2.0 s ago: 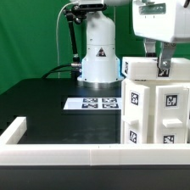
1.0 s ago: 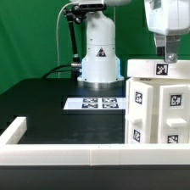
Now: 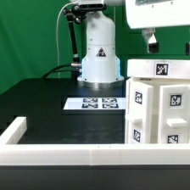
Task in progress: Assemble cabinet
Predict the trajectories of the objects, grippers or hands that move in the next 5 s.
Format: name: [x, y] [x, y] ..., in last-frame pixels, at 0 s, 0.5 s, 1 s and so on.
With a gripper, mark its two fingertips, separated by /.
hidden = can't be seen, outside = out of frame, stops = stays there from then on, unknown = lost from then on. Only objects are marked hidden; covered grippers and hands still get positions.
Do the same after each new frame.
gripper: [154, 53]/[188, 54] [148, 55]/outside [149, 56]/outside [149, 59]/[185, 51] [158, 62]/[175, 55] [158, 66]/[164, 60] [158, 65]/[162, 61] [155, 65]/[164, 61] [150, 65]/[169, 61] [146, 65]/[176, 62] [146, 64]/[177, 63]

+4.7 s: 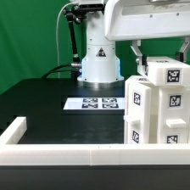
white cabinet top block: [162, 71] [160, 71] [161, 71] [161, 71] [160, 71] [159, 71] [158, 71] stops
white cabinet door with handle: [138, 117] [138, 117] [138, 116] [138, 116] [138, 116] [137, 115] [135, 114] [133, 115] stops
white cabinet door with handle: [174, 120] [174, 120] [174, 120] [173, 120] [172, 120] [171, 119] [170, 119] stops
gripper: [146, 65]/[176, 62] [146, 64]/[178, 63] [151, 64]/[179, 64] [156, 64]/[175, 65] [162, 64]/[171, 66] [171, 62]/[169, 65] [174, 61]/[172, 65] [175, 55]/[177, 57] [172, 54]/[186, 54] [168, 54]/outside [162, 56]/outside

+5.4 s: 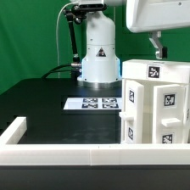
white cabinet top block: [157, 71] [157, 71] [157, 71] [157, 71] [157, 71] [157, 71] [162, 71] [166, 70] [169, 70] [173, 70] [179, 71]
white cabinet body: [156, 113] [156, 113] [156, 113] [156, 113] [156, 113] [156, 113] [159, 113] [164, 112] [168, 112] [172, 112] [175, 112]
white cabinet door with handle: [133, 115] [133, 115] [133, 115] [133, 115] [132, 115] [131, 115] [133, 112] [133, 109] [135, 107] [140, 107] [145, 106]
white cabinet door with handle: [168, 119] [168, 119] [168, 119] [168, 119] [168, 119] [167, 119] [166, 119] [163, 118] [160, 118] [158, 118] [159, 117]
gripper: [166, 57]/outside [167, 59]/outside [180, 62]/outside [171, 71]/[183, 64] [169, 74]/[179, 69] [167, 74]/[178, 69] [162, 73]/[183, 69] [157, 72]/[186, 70] [155, 71]/[187, 71] [157, 71]/[188, 71] [161, 70]/[188, 72]

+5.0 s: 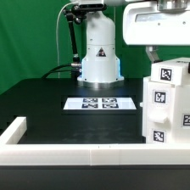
white cabinet top block: [179, 71] [181, 71] [183, 70] [185, 70] [188, 69] [177, 71] stops
white cabinet door with handle: [145, 106] [146, 105] [146, 104] [147, 102] [149, 100] hidden hidden hidden hidden hidden hidden
white cabinet door with handle: [159, 117] [160, 117] [160, 117] [162, 117] [164, 117] [156, 119] stops
gripper: [161, 70]/[188, 72] [161, 68]/[183, 72] [163, 67]/[177, 72] [168, 65]/[169, 70] [175, 63]/[175, 67] [177, 62]/[179, 68] [177, 57]/[182, 63] [179, 54]/[187, 58] [170, 56]/outside [166, 57]/outside [161, 58]/outside

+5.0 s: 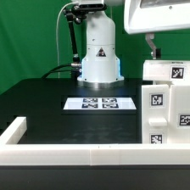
white cabinet door with handle: [156, 119] [156, 119] [156, 119] [156, 119] [156, 119] [156, 119] [155, 120] [155, 120] [154, 120] [152, 120] [147, 118]
gripper: [161, 58]/outside [161, 58]/outside [157, 58]/[186, 52] [168, 60]/[175, 51] [176, 62]/[183, 56] [166, 69]/[175, 63] [166, 69]/[173, 64] [163, 68]/[177, 64] [159, 67]/[183, 64] [159, 65]/[188, 64] [161, 64]/outside

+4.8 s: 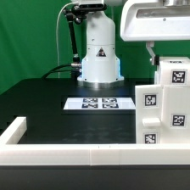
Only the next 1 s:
white cabinet top block: [176, 72] [173, 72] [169, 72]
white cabinet body: [175, 113] [171, 112] [166, 112]
white cabinet door with handle: [149, 119] [143, 117] [137, 116]
gripper: [160, 64]/outside [160, 64]/[188, 65] [154, 64]/outside

